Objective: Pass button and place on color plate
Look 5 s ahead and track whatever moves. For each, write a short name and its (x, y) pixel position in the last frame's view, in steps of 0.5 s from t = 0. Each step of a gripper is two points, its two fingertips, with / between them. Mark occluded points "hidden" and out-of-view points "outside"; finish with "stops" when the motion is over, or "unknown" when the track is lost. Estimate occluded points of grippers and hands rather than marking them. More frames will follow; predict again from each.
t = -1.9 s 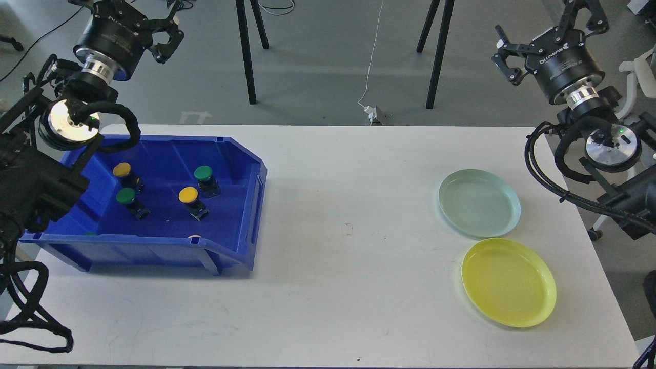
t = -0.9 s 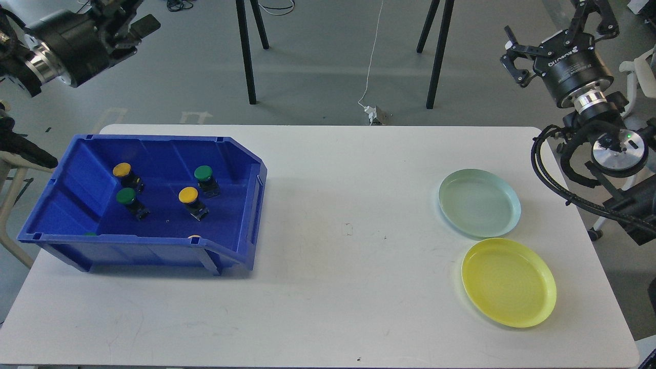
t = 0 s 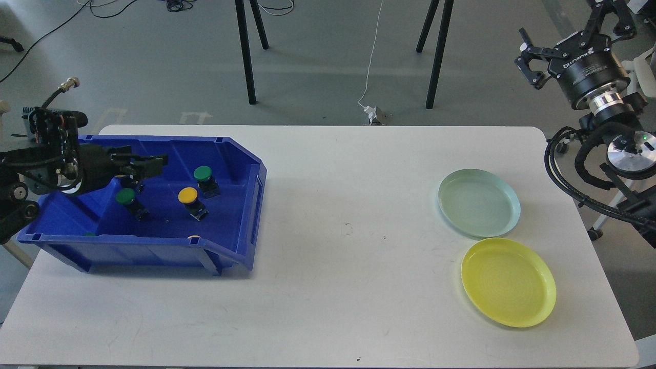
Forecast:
green push button: (131, 203) (131, 203) (131, 203) (133, 203) (133, 203) (125, 184) (159, 102) (292, 32) (356, 39) (375, 53) (376, 50)
robot's left gripper: (151, 165)/(116, 160) (142, 190)/(107, 187) (138, 203)/(108, 200) (138, 199)/(118, 198) (133, 199)/(121, 199) (122, 178)/(110, 177) (134, 108)/(122, 106) (278, 2)/(271, 7) (359, 43)/(352, 46) (362, 48)/(355, 52) (363, 46)/(344, 55)
robot's right gripper: outside/(523, 28) outside/(522, 30) outside/(521, 31) outside/(521, 31) outside/(522, 34) outside/(525, 33) outside/(531, 30) outside/(515, 50) (434, 23)/(405, 74) (386, 41)/(372, 70) (385, 44)/(380, 54)

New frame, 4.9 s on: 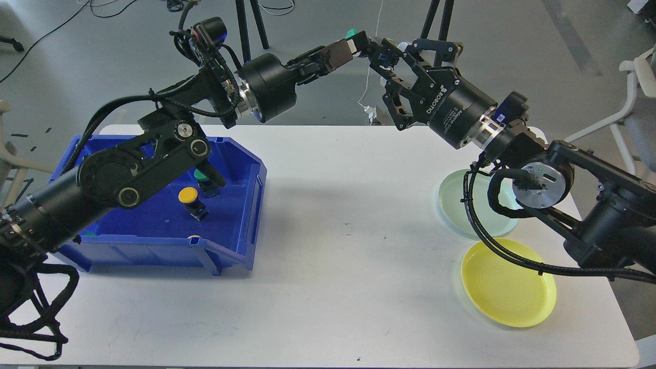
green push button: (372, 50) (396, 47) (443, 109) (491, 184) stops
robot's left gripper: (361, 46)/(347, 53) (358, 32)/(333, 50) outside/(255, 16) outside/(234, 11) outside/(235, 11) outside/(232, 11) (198, 10)/(191, 46) (220, 136)/(188, 124) (202, 188)/(176, 170) (203, 197)/(178, 180) (202, 202)/(183, 189)
robot's right gripper: (383, 46)/(378, 56) (396, 41)/(391, 51) (482, 113)/(478, 121) (499, 180)/(497, 189) (491, 181)/(486, 206) (527, 122)/(511, 159) outside/(586, 37) outside/(548, 35) (602, 3)/(543, 40) (595, 9)/(537, 45) (585, 14)/(529, 50)

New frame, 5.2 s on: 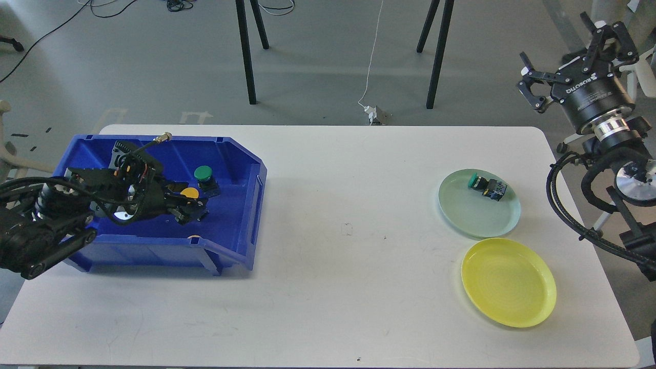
yellow push button: (193, 203) (193, 200) (191, 190) (206, 101) (322, 79) (360, 103) (367, 105) (365, 106) (371, 110) (424, 152) (491, 241)
robot's left gripper: (201, 202)/(183, 189) (197, 199)/(183, 190) (194, 186)/(181, 177) (192, 94)/(179, 86) (325, 74)/(314, 68) (353, 98)/(342, 89) (358, 99)/(347, 90) (358, 98)/(347, 89) (360, 103)/(335, 85) (305, 15)/(293, 40) outside/(228, 8)
robot's right gripper: (581, 14)/(525, 50) (581, 15)/(525, 50) (583, 13)/(527, 49) (588, 21)/(533, 58) (535, 61)/(491, 102) (420, 99)/(396, 138) (382, 92)/(367, 120) (373, 100)/(368, 109) (372, 97)/(367, 106) (453, 147)/(450, 155) (523, 241)/(521, 249)

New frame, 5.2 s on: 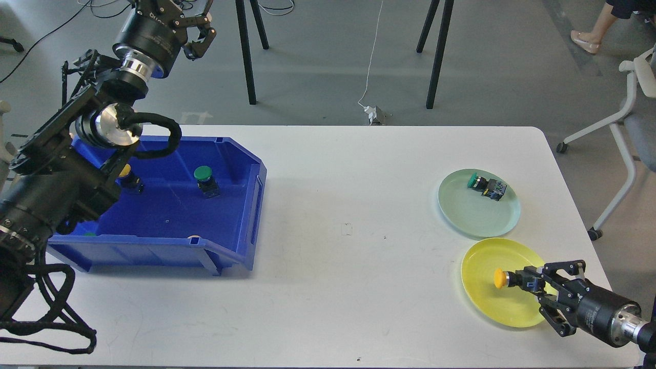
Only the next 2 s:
robot's left gripper: outside/(215, 5) outside/(215, 5) outside/(215, 4) outside/(213, 6) outside
robot's right gripper: (525, 268)/(524, 277) (523, 275)/(520, 299) (535, 242)/(528, 277) (620, 110)/(586, 158) outside

